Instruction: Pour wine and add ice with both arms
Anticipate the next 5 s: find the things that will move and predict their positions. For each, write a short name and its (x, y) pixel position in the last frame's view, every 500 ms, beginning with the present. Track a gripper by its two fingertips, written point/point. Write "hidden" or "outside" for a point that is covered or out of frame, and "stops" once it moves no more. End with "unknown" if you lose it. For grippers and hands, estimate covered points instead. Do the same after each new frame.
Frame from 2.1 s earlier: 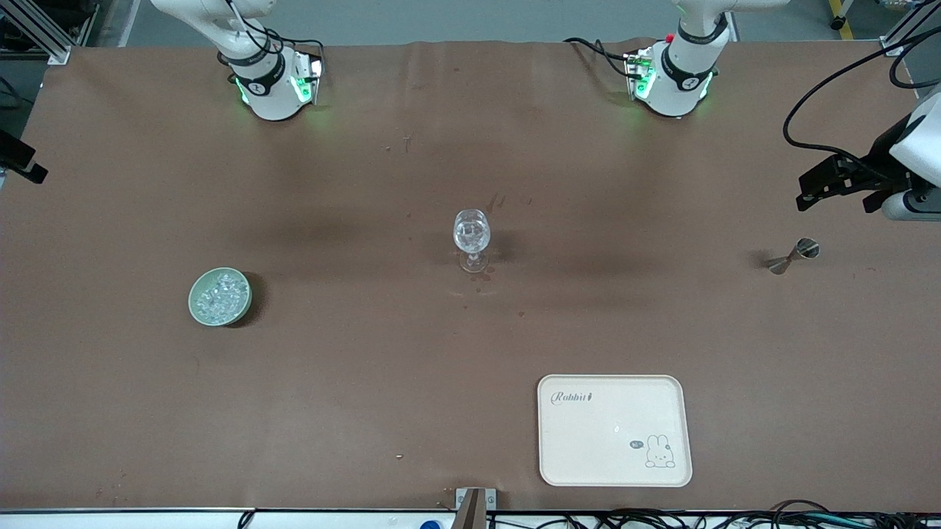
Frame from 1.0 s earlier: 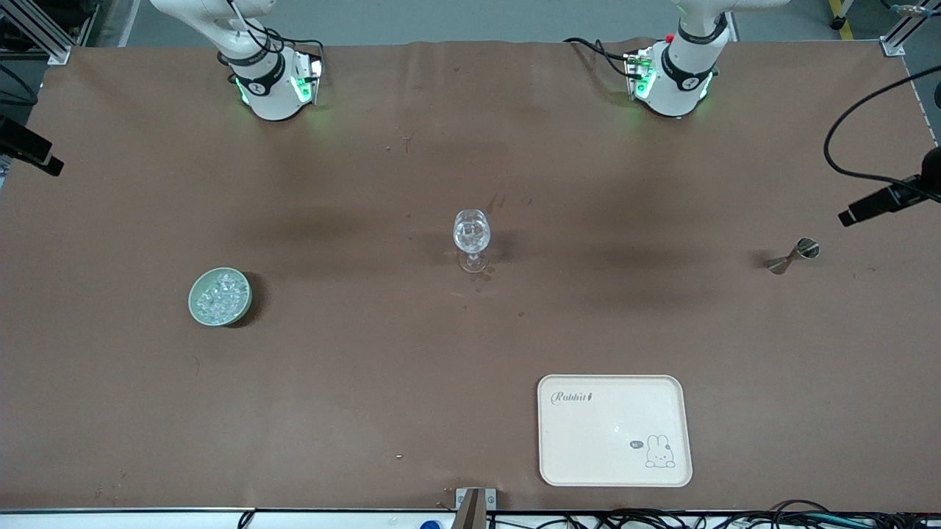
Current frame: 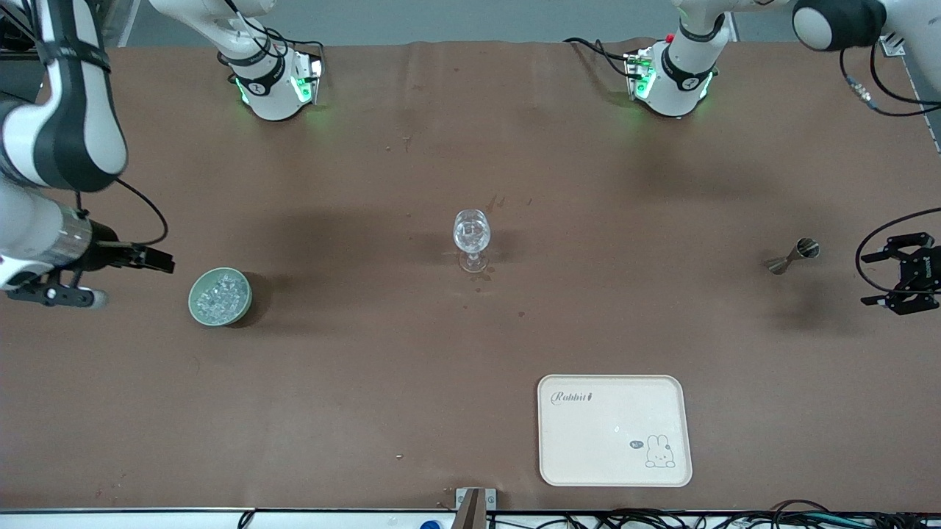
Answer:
metal jigger: (794, 256) (794, 256) (794, 256) (794, 256) (795, 255) (797, 255) (791, 252) (723, 236) (627, 226) (531, 222) (501, 228)
clear ice cube: (229, 288) (229, 288) (229, 288) (229, 288) (229, 288) (229, 288) (226, 288) (199, 291) (142, 276) (80, 237) (69, 211)
robot's left gripper: (864, 301)/(863, 262) (850, 293)/(839, 256) (812, 284)/(802, 248) (795, 278)/(787, 248) (787, 269)/(783, 256) (799, 265)/(796, 257) (782, 261)/(780, 252) (725, 240)/(726, 231) (609, 234)/(612, 225) (519, 234)/(521, 224) (507, 245)/(510, 236)
robot's right gripper: (122, 262)/(170, 268) (166, 283)/(206, 287) (197, 286)/(224, 288) (211, 287)/(236, 288) (214, 286)/(234, 287) (219, 286)/(230, 287) (214, 290)/(225, 290) (195, 295)/(207, 296) (126, 283)/(139, 286) (50, 236)/(66, 239) (45, 217)/(62, 221)

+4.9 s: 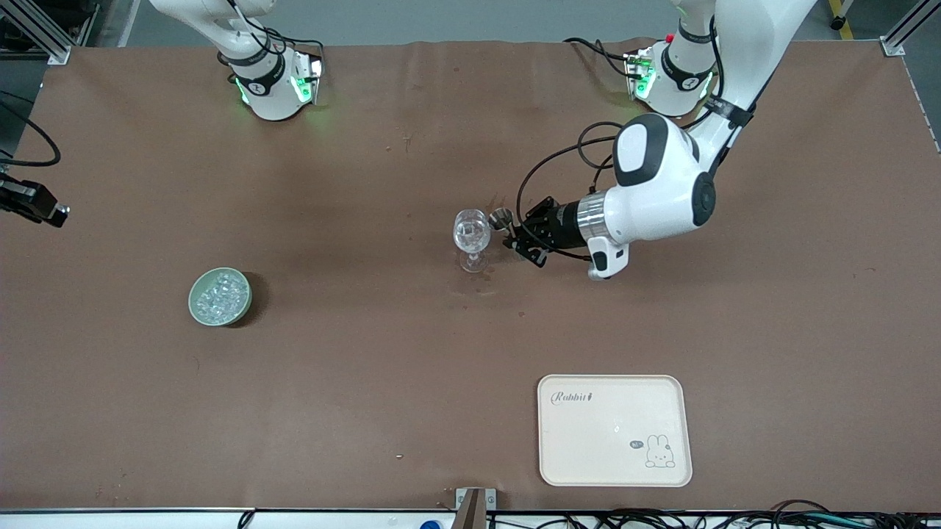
metal jigger: (504, 226) (498, 234) (501, 242) (500, 240) (502, 238) (503, 236) (520, 248) (586, 304) (638, 359) (656, 400) (653, 415)
clear ice cube: (66, 212) (74, 210) (77, 209) (80, 208) (88, 206) (96, 203) (134, 200) (269, 194) (397, 202) (469, 209) (479, 213)
robot's left gripper: (506, 242)/(508, 233) (500, 243)/(503, 235) (498, 249)/(501, 241) (498, 247)/(502, 240) (499, 244)/(504, 237) (499, 243)/(503, 235) (519, 252)/(522, 243) (588, 309)/(588, 299) (639, 376)/(635, 365) (650, 411)/(644, 402) (643, 426)/(637, 417)
robot's right gripper: (45, 218)/(61, 221) (57, 217)/(73, 220) (56, 217)/(73, 220) (57, 217)/(74, 220) (57, 217)/(74, 220) (58, 216)/(74, 219) (104, 209)/(120, 211) (244, 196)/(259, 199) (392, 208)/(405, 213) (448, 207)/(460, 212) (462, 211)/(474, 216)

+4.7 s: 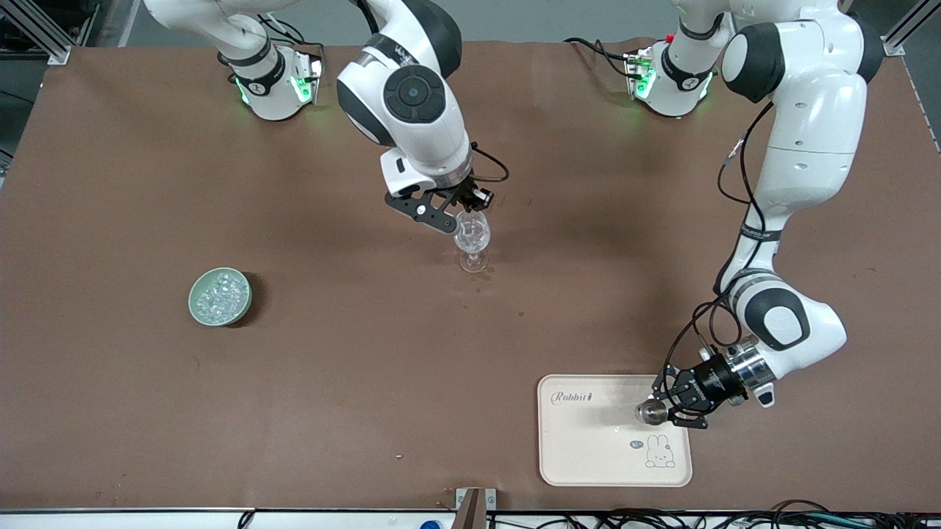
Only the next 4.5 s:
clear ice cube: (479, 207) (478, 217) (476, 227) (475, 231) stops
robot's left gripper: (646, 421)/(641, 411) (643, 429)/(637, 420) (671, 442)/(648, 410) (710, 415)/(696, 373) (783, 426)/(763, 379) (848, 396)/(835, 350) (813, 318)/(858, 304) (800, 223)/(858, 223) (791, 226)/(851, 225) (792, 232)/(854, 229)
robot's right gripper: (457, 201)/(469, 207) (461, 217)/(473, 222) (460, 219)/(471, 224) (458, 223)/(470, 228) (454, 223)/(473, 231) (425, 229)/(464, 245) (225, 233)/(279, 255) (42, 220)/(103, 239) outside/(50, 192) (1, 175)/(59, 189)

